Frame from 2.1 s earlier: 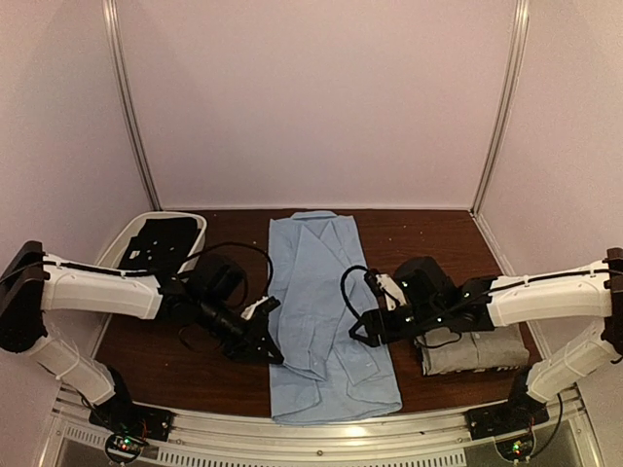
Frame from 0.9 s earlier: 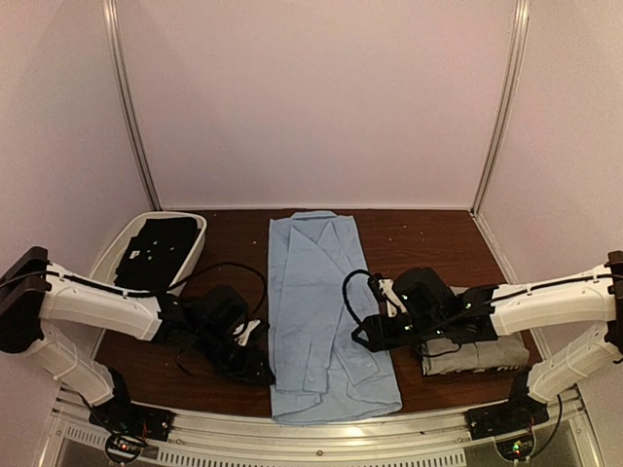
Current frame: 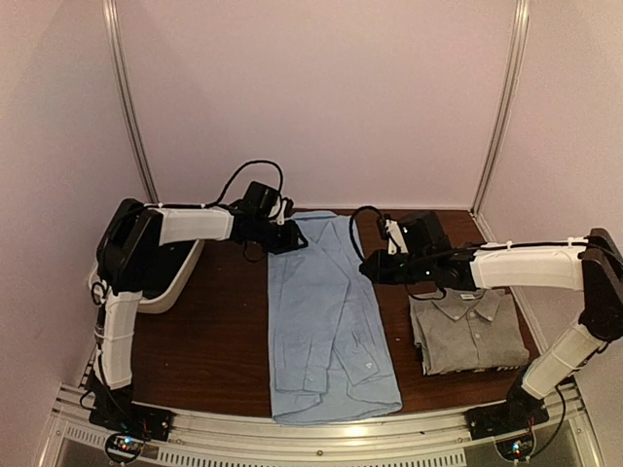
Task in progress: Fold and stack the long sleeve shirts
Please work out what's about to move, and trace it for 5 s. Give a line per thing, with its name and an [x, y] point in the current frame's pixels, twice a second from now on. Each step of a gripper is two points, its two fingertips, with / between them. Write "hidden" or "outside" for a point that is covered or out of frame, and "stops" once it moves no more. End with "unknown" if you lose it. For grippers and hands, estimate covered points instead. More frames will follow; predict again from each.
robot's left gripper: [299, 247]/[307, 245] [286, 242]/[293, 239] [280, 237]/[287, 234] [301, 219]/[307, 218] [312, 243]/[317, 241] [291, 234]/[296, 232] [285, 225]/[290, 222] [273, 226]/[278, 223] [261, 234]/[266, 232] [263, 228]/[265, 227] [259, 223]/[262, 222]
robot's right gripper: [360, 269]/[365, 269] [351, 268]/[355, 269] [342, 276]/[346, 276] [348, 284]/[351, 284] [351, 288]/[354, 289] [352, 293]/[356, 293] [353, 292]/[357, 292] [351, 295]/[355, 295] [352, 307]/[356, 307] [359, 343]/[363, 342] [354, 348]/[358, 347]

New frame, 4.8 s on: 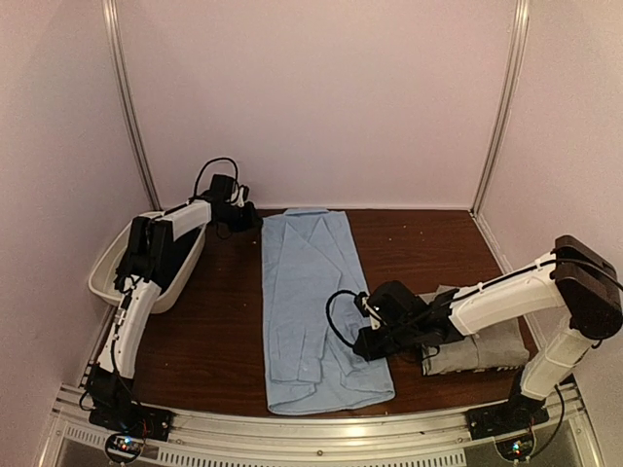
robot's left gripper: [261, 224]/[263, 223] [259, 221]/[262, 220] [274, 312]/[277, 311] [275, 378]/[279, 378] [266, 407]/[270, 407] [260, 393]/[267, 393] [254, 365]/[265, 362] [257, 372]/[269, 368] [265, 379]/[275, 376] [269, 382]/[270, 382] [262, 386]/[262, 386]
robot's right gripper: [354, 350]/[358, 350] [360, 340]/[367, 339] [370, 353]/[377, 352] [372, 374]/[377, 373] [379, 390]/[385, 389] [382, 384]/[393, 381] [380, 355]/[397, 355] [379, 360]/[394, 361] [375, 362]/[388, 363] [377, 367]/[379, 367] [373, 377]/[373, 377]

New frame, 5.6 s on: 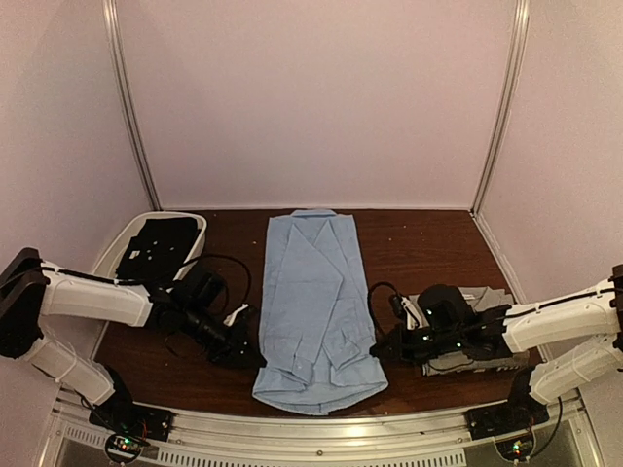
light blue long sleeve shirt: [315, 317] [315, 302] [315, 286] [315, 273] stops
robot's left gripper: [264, 364]/[265, 364] [272, 304]/[272, 304] [270, 293]/[270, 292] [267, 293]/[273, 281] [261, 268]/[274, 258] [308, 266]/[328, 265] [307, 270]/[324, 274] [311, 271]/[314, 272] [304, 277]/[304, 277] [300, 270]/[300, 270] [299, 274]/[299, 274]
robot's right gripper: [371, 352]/[371, 352] [359, 298]/[359, 298] [360, 287]/[360, 287] [359, 277]/[366, 282] [358, 269]/[373, 273] [362, 298]/[378, 299] [358, 307]/[375, 308] [354, 312]/[371, 313] [347, 311]/[359, 313] [338, 269]/[346, 272] [332, 246]/[346, 254]

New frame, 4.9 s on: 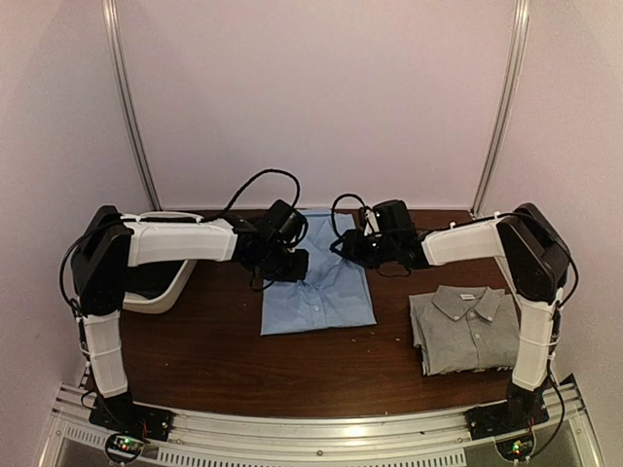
robot's left gripper: [299, 274]/[300, 274] [296, 272]/[297, 272] [298, 269]/[298, 269] [301, 269]/[302, 269] [307, 271]/[322, 271] [276, 256]/[298, 254] [260, 270]/[278, 267] [265, 282]/[277, 280] [271, 278]/[271, 277] stops
robot's right gripper: [332, 248]/[345, 255] [346, 233]/[358, 237] [327, 273]/[335, 275] [314, 273]/[327, 276] [332, 252]/[346, 256] [314, 263]/[329, 266] [311, 274]/[317, 275] [315, 277]/[318, 278] [311, 268]/[320, 271] [315, 272]/[316, 273] [323, 265]/[324, 265]

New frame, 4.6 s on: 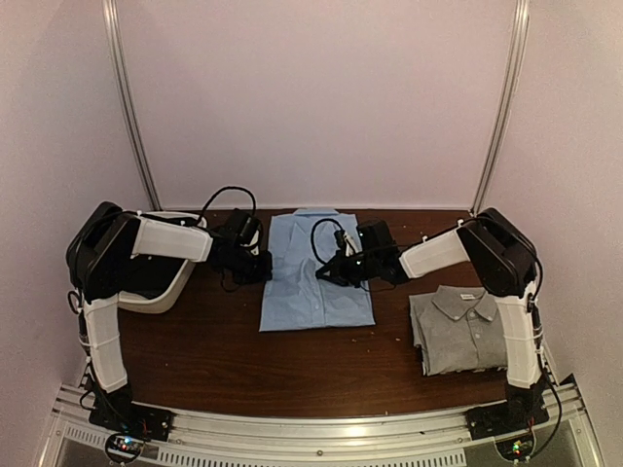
robot's left gripper: [270, 277]/[270, 277] [269, 278]/[269, 278] [270, 277]/[270, 277] [270, 277]/[271, 277] [259, 271]/[266, 269] [285, 263]/[293, 262] [304, 268]/[312, 268] [306, 268]/[314, 268] [306, 269]/[313, 268] [303, 269]/[311, 268] [300, 268]/[308, 267]
robot's right gripper: [318, 274]/[318, 274] [318, 265]/[321, 266] [296, 276]/[299, 277] [317, 276]/[320, 277] [328, 260]/[334, 262] [334, 267]/[341, 269] [356, 258]/[365, 261] [355, 264]/[363, 267] [352, 268]/[359, 270] [356, 258]/[356, 258] [364, 270]/[364, 270]

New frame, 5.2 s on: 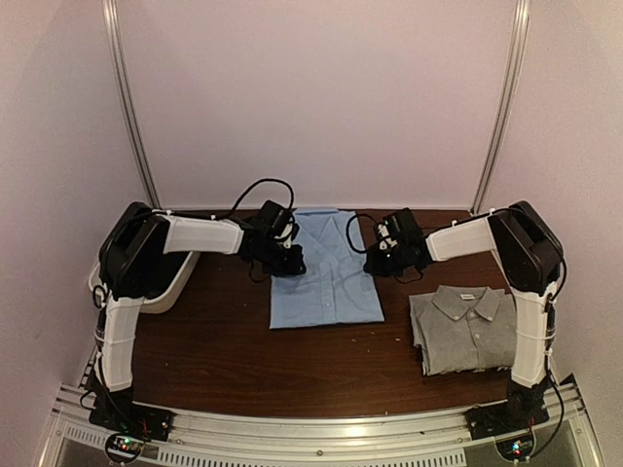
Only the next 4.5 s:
robot's left gripper: [298, 271]/[306, 271] [311, 276]/[319, 276] [296, 277]/[303, 276] [284, 269]/[291, 268] [273, 269]/[281, 267] [267, 319]/[275, 317] [267, 326]/[275, 324] [269, 328]/[277, 326] stops
robot's right gripper: [366, 267]/[367, 268] [362, 258]/[378, 260] [327, 268]/[344, 267] [316, 283]/[334, 281] [336, 270]/[357, 270] [368, 302]/[384, 303] [376, 307]/[389, 308] [377, 315]/[387, 316] stops

